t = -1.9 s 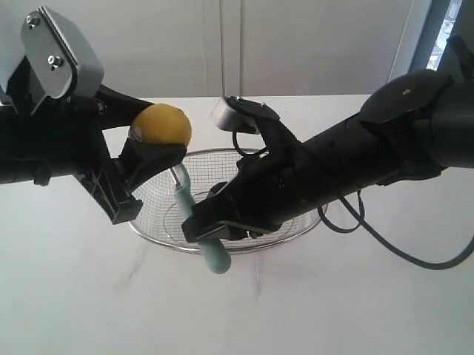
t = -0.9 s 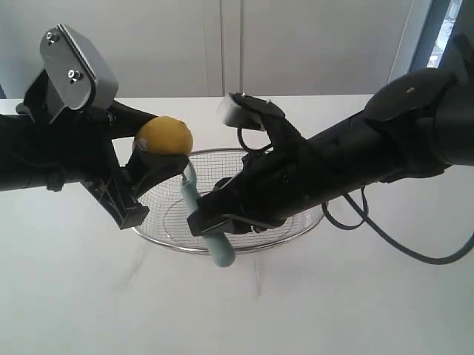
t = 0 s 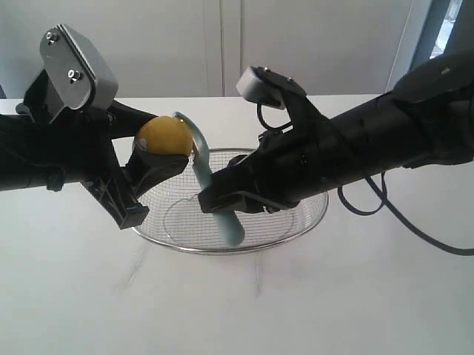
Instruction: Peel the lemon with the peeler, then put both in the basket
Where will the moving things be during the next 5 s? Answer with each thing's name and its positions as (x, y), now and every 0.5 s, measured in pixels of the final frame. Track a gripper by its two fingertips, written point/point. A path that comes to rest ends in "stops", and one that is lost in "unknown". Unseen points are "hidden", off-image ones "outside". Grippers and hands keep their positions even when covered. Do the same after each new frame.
teal peeler: (209, 180) (212, 171) (215, 163) (221, 140) (220, 140) (214, 163) (209, 186) (207, 179) (208, 171) (216, 154) (268, 105)
robot's right gripper: (200, 206)/(215, 203) (205, 190)/(221, 187) (208, 184)/(224, 181) (215, 161)/(232, 157) (234, 125)/(252, 121) (269, 168)/(286, 166) (199, 205)/(214, 207) (196, 197)/(210, 199) (198, 190)/(212, 192) (199, 187)/(213, 189) (236, 116)/(252, 115)

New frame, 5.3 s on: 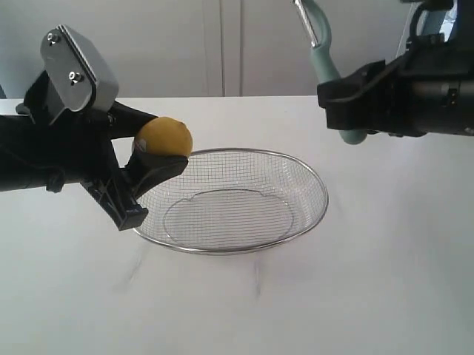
teal peeler: (329, 67) (290, 167) (235, 184) (212, 194) (210, 188) (210, 175) (214, 153) (242, 116) (319, 109) (274, 148) (228, 186)
robot's right gripper: (318, 100)/(338, 95) (280, 185)/(297, 183) (227, 201)/(241, 202) (202, 208)/(216, 209) (199, 203)/(213, 204) (200, 194)/(215, 195) (204, 177)/(219, 177) (231, 129)/(246, 128) (310, 135)/(328, 130) (266, 202)/(282, 196) (215, 221)/(231, 215)

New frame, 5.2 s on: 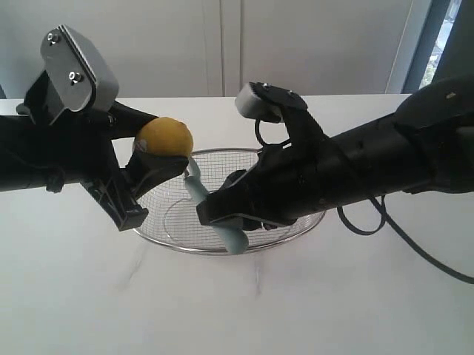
teal peeler: (210, 202) (210, 199) (216, 187) (220, 175) (223, 165) (228, 152) (245, 120) (288, 56) (279, 116) (270, 177) (262, 200)
robot's right gripper: (199, 217)/(215, 213) (198, 214)/(214, 210) (203, 209)/(220, 205) (207, 195)/(223, 192) (212, 178)/(229, 175) (216, 172)/(233, 169) (232, 141)/(249, 139) (293, 58)/(315, 53) (277, 148)/(293, 141) (265, 189)/(279, 182) (258, 204)/(274, 195)

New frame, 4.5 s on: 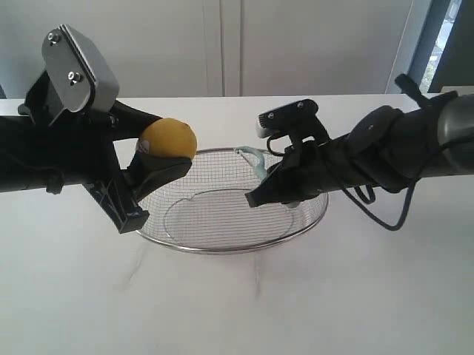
yellow lemon: (167, 141) (167, 141) (168, 141) (169, 141) (169, 141) (169, 141) (169, 141) (180, 141) (203, 130) (181, 155) (166, 186)
teal peeler: (270, 177) (262, 200) (238, 208) (228, 212) stops
robot's left gripper: (161, 125)/(192, 165) (161, 126)/(192, 165) (162, 126)/(193, 166) (162, 126)/(193, 166) (162, 126)/(193, 166) (162, 126)/(193, 166) (162, 126)/(193, 166) (166, 132)/(196, 171) (194, 112)/(226, 135) (209, 161)/(235, 176) (165, 177)/(194, 196)
robot's right gripper: (265, 189)/(279, 182) (258, 204)/(274, 195) (248, 216)/(268, 206) (248, 194)/(250, 193) (271, 219)/(271, 219) (273, 235)/(273, 235) (273, 216)/(273, 216) (361, 207)/(361, 207) (391, 165)/(391, 165) (400, 155)/(400, 155) (400, 154)/(400, 154)

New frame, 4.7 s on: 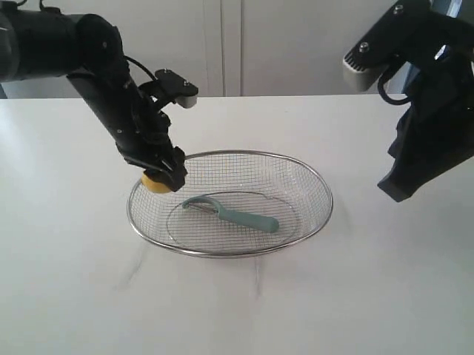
yellow lemon: (159, 177) (171, 192) (184, 207) (194, 219) stops
robot's left gripper: (158, 165)/(186, 186) (178, 193)/(208, 207) (182, 207)/(211, 222) (186, 178)/(222, 194) (143, 92)/(165, 104) (19, 68)/(22, 69) outside stops
robot's right gripper: (400, 155)/(400, 154) (400, 154)/(400, 154) (399, 152)/(399, 152) (398, 151)/(398, 151) (399, 152)/(399, 151) (406, 140)/(406, 140) (404, 131)/(404, 131) (385, 92)/(385, 92) (404, 75)/(404, 75) outside outside

